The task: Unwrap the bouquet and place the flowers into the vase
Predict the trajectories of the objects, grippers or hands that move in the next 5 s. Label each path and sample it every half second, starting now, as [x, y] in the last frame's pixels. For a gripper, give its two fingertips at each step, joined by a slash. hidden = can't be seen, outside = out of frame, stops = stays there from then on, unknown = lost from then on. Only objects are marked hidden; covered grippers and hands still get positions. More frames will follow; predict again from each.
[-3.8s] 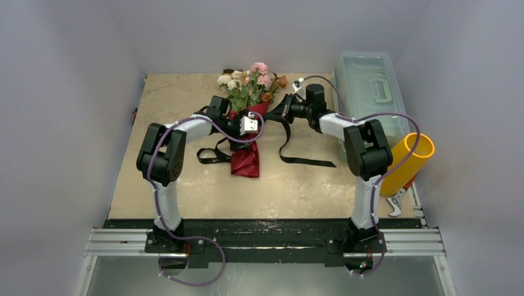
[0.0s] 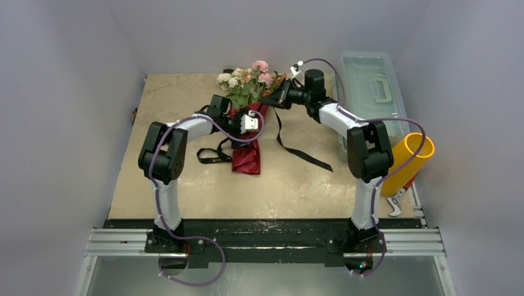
robot's left gripper: [249, 127]/[249, 147] [246, 125]/[250, 144] [227, 107]/[236, 123] [220, 131]/[225, 145] [227, 141]/[228, 144] [232, 135]/[232, 135] [234, 126]/[234, 126] [250, 124]/[250, 124] [231, 119]/[233, 121] [220, 140]/[226, 155] [227, 162]/[227, 162]
robot's right gripper: [262, 100]/[262, 100] [261, 109]/[269, 114] [261, 137]/[273, 141] [244, 144]/[257, 148] [243, 139]/[251, 141] [249, 141]/[249, 141] stops

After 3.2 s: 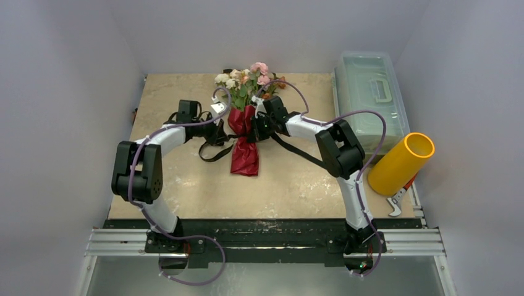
black ribbon: [260, 145] [263, 149] [264, 149] [264, 150] [267, 147] [274, 141] [274, 136] [269, 130] [266, 126] [265, 124] [262, 125]
robot's left gripper: [230, 139]/[230, 139] [247, 109]/[247, 109] [224, 124]/[232, 138] [226, 150]/[228, 158] [237, 162]/[237, 162] [274, 124]/[274, 124] [263, 91]/[263, 91] [253, 60]/[253, 60] [251, 68]/[251, 68] [246, 67]/[246, 67] [231, 54]/[231, 54]

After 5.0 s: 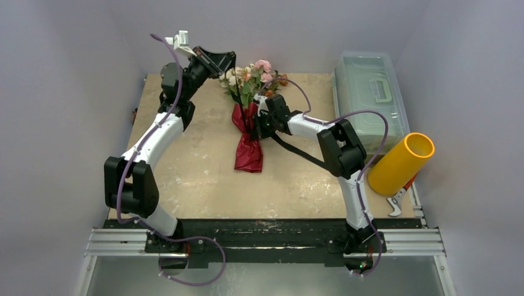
black ribbon: [262, 124] [257, 130] [251, 135] [238, 134] [238, 134] [238, 134] [238, 134] [238, 134] [240, 135] stops
robot's left gripper: [232, 52]/[232, 52] [186, 76]/[186, 76] [193, 110]/[209, 110] [228, 138]/[238, 138] [237, 142]/[245, 142] [242, 141]/[246, 141] [244, 142]/[244, 142] [242, 142]/[244, 142] [241, 138]/[250, 140] [246, 144]/[255, 149] [244, 141]/[252, 154]
robot's right gripper: [253, 139]/[253, 139] [252, 139]/[252, 139] [248, 145]/[255, 143] [255, 145]/[263, 145] [252, 136]/[262, 137] [251, 135]/[259, 136] [255, 136]/[256, 136] [255, 137]/[255, 137] [257, 137]/[263, 139] stops

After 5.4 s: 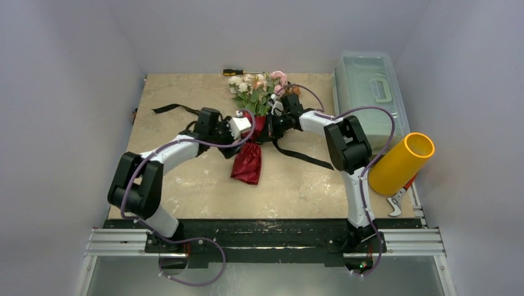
robot's left gripper: [233, 138]/[240, 151] [249, 139]/[249, 139] [254, 146]/[254, 146] [254, 145]/[254, 146] [254, 146]/[254, 146] [251, 150]/[251, 151] [255, 139]/[255, 145] [253, 143]/[253, 152] stops
robot's right gripper: [258, 141]/[258, 141] [260, 138]/[260, 138] [260, 137]/[260, 137] [255, 135]/[263, 139] [256, 135]/[259, 135] [259, 135]/[259, 135] [257, 135]/[261, 136] [263, 135]/[268, 137] [273, 130]/[277, 132] [270, 125]/[279, 128] [262, 129]/[273, 130]

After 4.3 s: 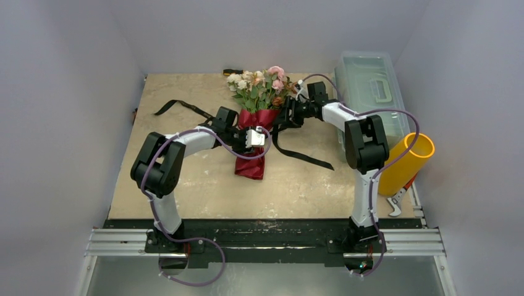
flower bouquet in red wrapping: [257, 116] [257, 116] [257, 116] [257, 116] [257, 116] [265, 117] [269, 118] [269, 118] [266, 121] stops
robot's left gripper: [253, 143]/[253, 152] [253, 143]/[253, 152] [253, 143]/[253, 152] [253, 143]/[252, 152] [254, 144]/[253, 152] [257, 143]/[256, 151] [257, 146]/[255, 151] [256, 142]/[255, 148] [253, 148]/[253, 152] [253, 135]/[254, 141] [264, 140]/[264, 147]
robot's right gripper: [273, 123]/[280, 126] [266, 127]/[276, 130] [273, 132]/[282, 132] [268, 132]/[273, 126] [270, 139]/[270, 139] [262, 127]/[262, 127] [261, 122]/[261, 122] [254, 112]/[259, 112] [276, 107]/[279, 106] [263, 130]/[265, 129] [262, 131]/[266, 130]

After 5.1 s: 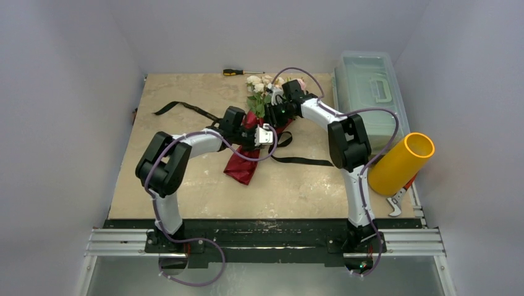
black ribbon: [246, 137] [246, 135] [246, 135] [247, 136] [248, 138] [249, 139] [252, 140] [258, 143] [259, 146] stops
robot's left gripper: [264, 142]/[265, 147] [256, 129]/[256, 129] [241, 125]/[241, 125] [256, 129]/[256, 129] [243, 123]/[247, 140] [235, 123]/[238, 137] [246, 132]/[246, 132] [254, 129]/[254, 129] [245, 144]/[245, 144] [262, 162]/[262, 162] [266, 139]/[267, 155]
robot's right gripper: [262, 131]/[266, 130] [265, 132]/[268, 130] [266, 132]/[269, 130] [264, 132]/[268, 130] [259, 118]/[263, 115] [253, 125]/[256, 124] [256, 133]/[259, 131] stops

